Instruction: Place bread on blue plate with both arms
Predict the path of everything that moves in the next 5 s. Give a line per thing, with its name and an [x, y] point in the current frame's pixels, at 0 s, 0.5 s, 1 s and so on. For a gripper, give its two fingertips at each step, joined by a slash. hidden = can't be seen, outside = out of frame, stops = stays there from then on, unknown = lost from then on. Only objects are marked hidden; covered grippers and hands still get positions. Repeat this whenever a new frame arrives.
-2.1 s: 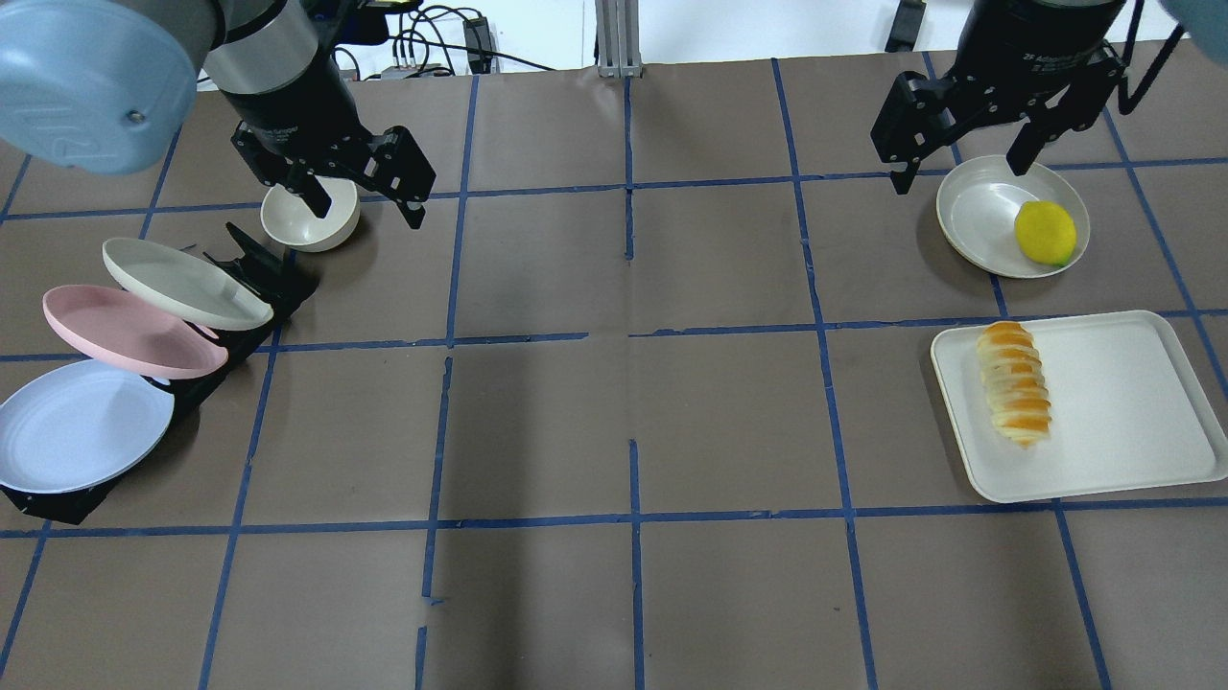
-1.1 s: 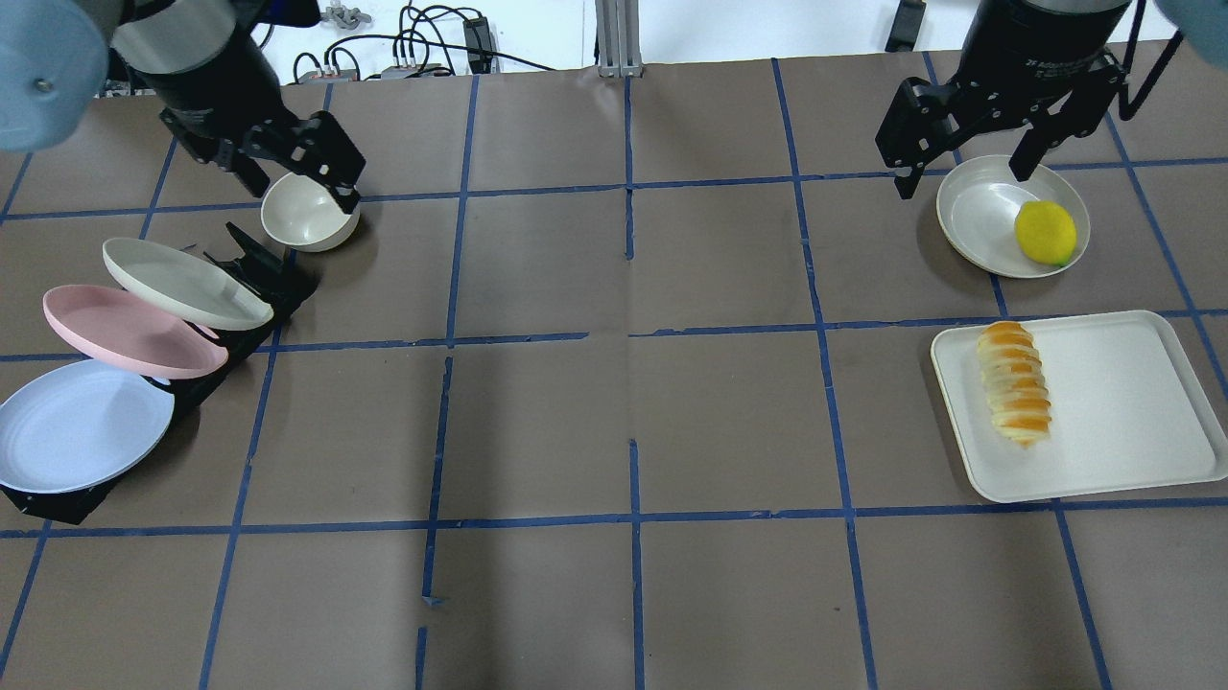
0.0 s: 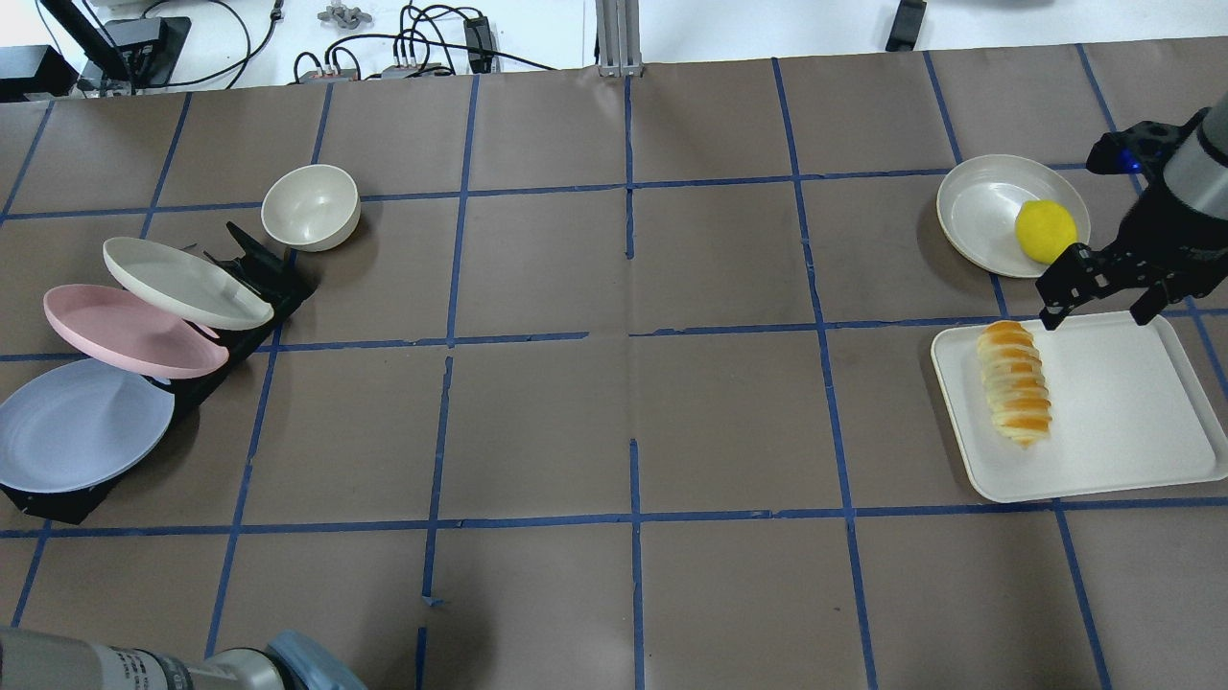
bread roll: [1015, 383] [1015, 383] [1015, 383] [1015, 383] [1015, 383] [1015, 383] [1015, 384] [1015, 385] [1023, 374] [1025, 348] [1009, 333]
blue plate: [81, 426] [81, 426] [81, 426] [81, 426] [81, 426] [81, 426] [79, 425] [68, 422] [33, 424] [7, 417] [68, 367]
robot's left gripper: outside outside outside [8, 365]/[37, 367] [17, 384]/[45, 385] [21, 393]/[45, 394] [32, 398]/[34, 398] [15, 396]/[17, 396] outside outside outside
robot's right gripper: [1048, 321]/[1133, 318] [1039, 341]/[1120, 339] [1025, 346]/[1103, 345] [1013, 340]/[1088, 340] [994, 353]/[1068, 358] [981, 365]/[1053, 371] [976, 369]/[1041, 374] [992, 373]/[1020, 375] [1008, 364]/[1018, 364] [1011, 335]/[1022, 334] [993, 305]/[1005, 304]

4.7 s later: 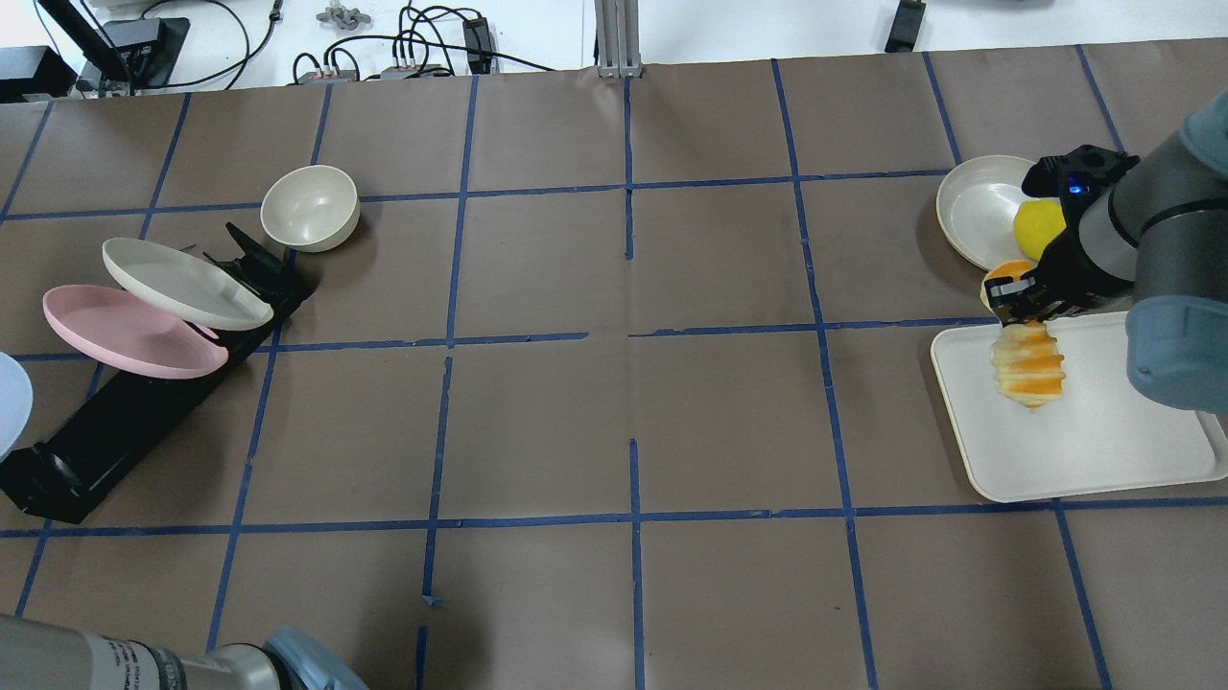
bread roll: [1025, 335] [996, 331] [964, 329] [886, 329] [824, 313] [803, 314] [779, 315] [719, 325] [647, 360] [622, 385] [607, 394]
blue plate: [0, 412] [122, 330] [250, 252] [426, 270] [572, 315] [605, 352] [602, 379] [589, 389] stops
robot's left gripper: outside outside [168, 243]/[171, 242] [372, 266]/[375, 265] [506, 317]/[509, 316] [532, 357]/[535, 356] [518, 368]/[545, 355] [453, 343]/[518, 331] [353, 293]/[421, 287] [272, 238]/[357, 226] [239, 238]/[336, 209]
robot's right gripper: [1006, 322]/[1017, 322] [980, 294]/[993, 293] [943, 300]/[955, 300] [859, 312]/[870, 311] [799, 287]/[810, 285] [782, 288]/[792, 286] [757, 287]/[767, 285] [709, 295]/[718, 293] [627, 331]/[636, 329] [614, 359]/[622, 357] [597, 368]/[605, 366]

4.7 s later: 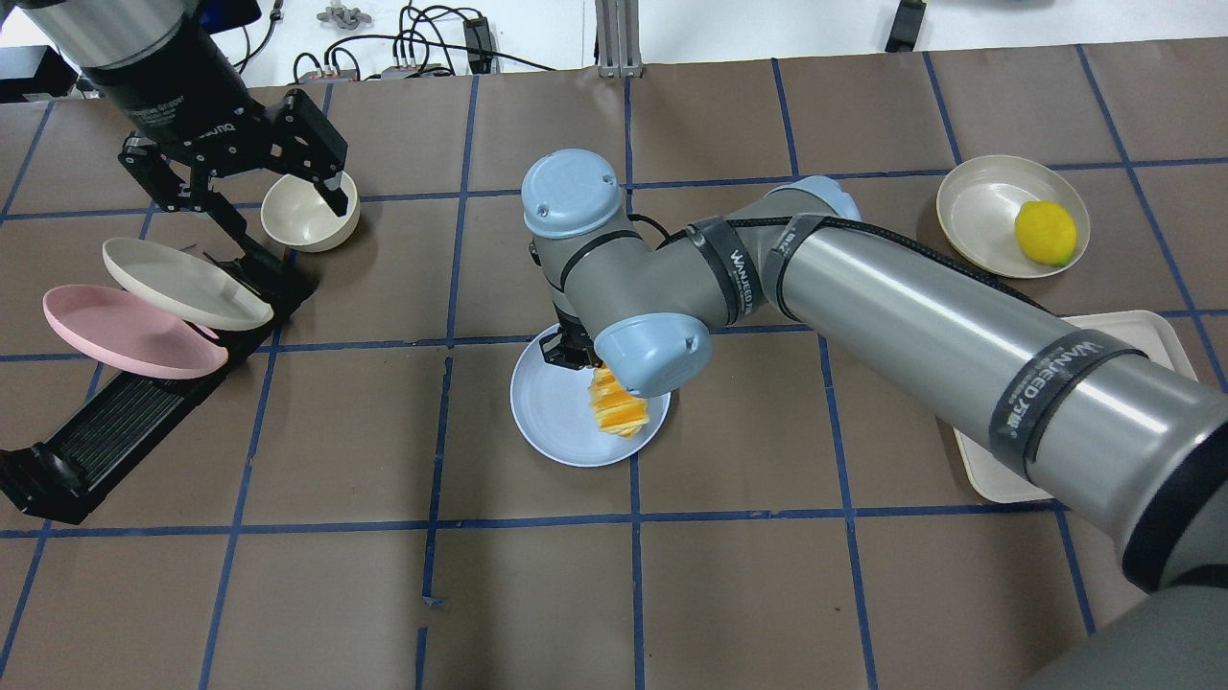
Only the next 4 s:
bread roll: [614, 395] [602, 393] [589, 391] stops
robot's left gripper: [248, 233]/[341, 211] [235, 238]/[332, 208] [222, 247]/[322, 220] [227, 248]/[326, 223] [268, 259]/[365, 235] [269, 260]/[369, 242] [269, 285]/[369, 266] [264, 280]/[364, 261] [265, 275]/[363, 257]
robot's right gripper: [604, 367]/[612, 364] [596, 369]/[604, 366] [576, 372]/[623, 357] [567, 357]/[636, 337] [639, 264]/[720, 251] [793, 163]/[887, 151] [844, 136]/[945, 124] [847, 161]/[949, 149] [852, 169]/[954, 158]

